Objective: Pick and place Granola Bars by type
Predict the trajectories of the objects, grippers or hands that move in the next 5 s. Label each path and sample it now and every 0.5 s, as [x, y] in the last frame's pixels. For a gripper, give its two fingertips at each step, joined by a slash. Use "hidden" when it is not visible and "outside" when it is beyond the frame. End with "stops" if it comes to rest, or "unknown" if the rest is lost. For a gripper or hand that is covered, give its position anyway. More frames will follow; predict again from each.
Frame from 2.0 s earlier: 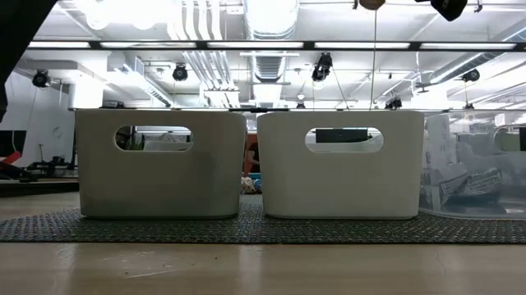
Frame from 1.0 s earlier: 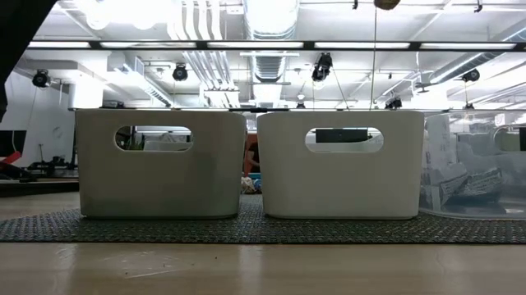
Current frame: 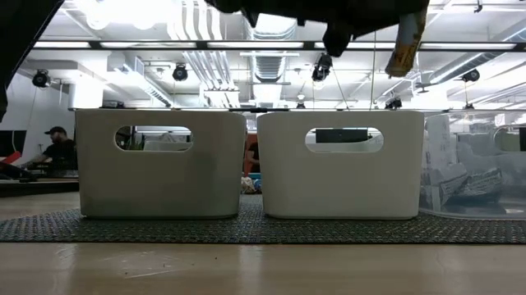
orange and brown wrapped granola bar: [410, 26] [410, 24] [411, 20] [419, 23] [430, 44] [433, 54] [435, 65] [434, 69] [438, 87] [460, 140] [470, 152]
robot's left gripper: [411, 6]/[413, 2] outside outside outside [432, 20]/[434, 14] [439, 31]/[441, 25] [435, 48]/[436, 43] [436, 44]/[437, 41] [429, 60]/[432, 53] [427, 65]/[431, 57] [425, 70]/[428, 62]

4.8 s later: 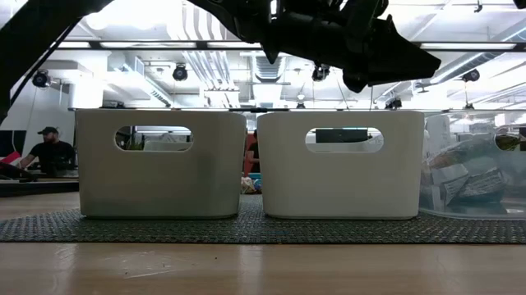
robot's left gripper: [427, 66]/[430, 59] [414, 64]/[417, 56] [381, 21]/[381, 21] outside outside outside [216, 4]/[216, 4] stops
robot's right gripper: outside outside outside outside [430, 4]/[430, 4] [375, 17]/[375, 17] [331, 35]/[331, 35] [318, 86]/[319, 87] [293, 109]/[304, 115] [270, 98]/[282, 107] [268, 103]/[281, 111]

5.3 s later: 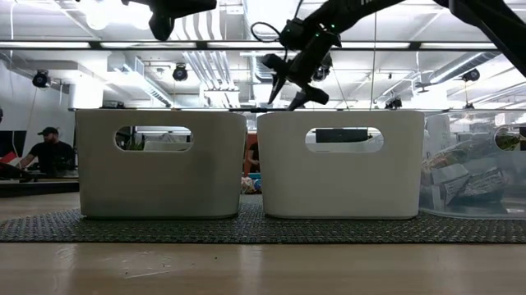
robot's left gripper: [216, 4]/[216, 4] [216, 4]/[216, 4] [216, 4]/[216, 4] [216, 4]/[216, 4] [216, 4]/[216, 4] [215, 7]/[215, 7] [215, 8]/[215, 8] [214, 11]/[214, 11] [213, 18]/[213, 18] stops
robot's right gripper: [270, 103]/[284, 113] [268, 101]/[285, 114] [278, 131]/[295, 142] [280, 146]/[298, 157] [268, 134]/[284, 146] [256, 98]/[269, 112] [248, 109]/[260, 122] [257, 137]/[272, 147] [282, 159]/[300, 163] [277, 157]/[295, 162] [270, 156]/[288, 162]

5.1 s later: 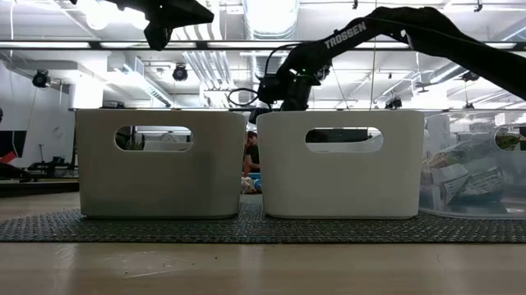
robot's left gripper: [213, 18]/[213, 18] [213, 18]/[213, 18] [213, 18]/[213, 18] [213, 18]/[213, 18] [213, 18]/[213, 18] [213, 18]/[213, 18] [213, 18]/[213, 18] [213, 18]/[213, 18] [213, 18]/[213, 18] [213, 18]/[213, 18] [202, 2]/[202, 2]
robot's right gripper: [270, 158]/[288, 164] [278, 170]/[296, 175] [275, 172]/[294, 176] [279, 184]/[298, 188] [281, 186]/[299, 189] [285, 187]/[295, 189] [288, 187]/[292, 188] [288, 187]/[291, 187] [281, 170]/[285, 171] [275, 141]/[278, 143] [271, 109]/[274, 111]

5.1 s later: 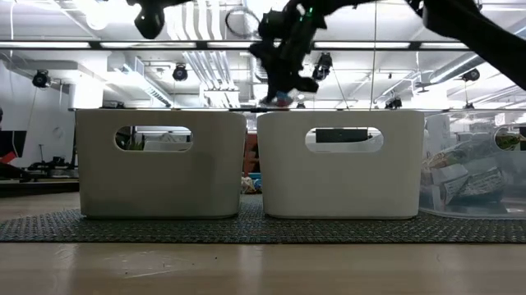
blue and red wrapped granola bar: [276, 100] hidden hidden hidden hidden hidden [241, 1] [225, 29] [209, 78] [205, 100] [204, 107]
robot's right gripper: [270, 102]/[273, 104] [261, 48]/[263, 51] outside outside outside outside outside [210, 21]/[211, 27] [201, 81]/[202, 86] [198, 107]/[199, 111] [197, 106]/[199, 111]

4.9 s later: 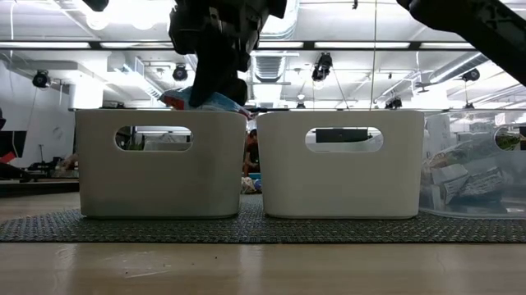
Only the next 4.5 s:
blue and red wrapped granola bar: [205, 104] [196, 121] [187, 138] [181, 148] stops
robot's left gripper: outside outside outside outside outside outside outside outside [206, 19]/[216, 5] [222, 46]/[236, 34]
robot's right gripper: [197, 106]/[199, 111] [190, 100]/[195, 112] [192, 92]/[196, 102] [203, 38]/[203, 38] outside [272, 9]/[272, 9] [292, 24]/[292, 24] [319, 20]/[319, 20] [321, 19]/[321, 19] [326, 25]/[326, 25]

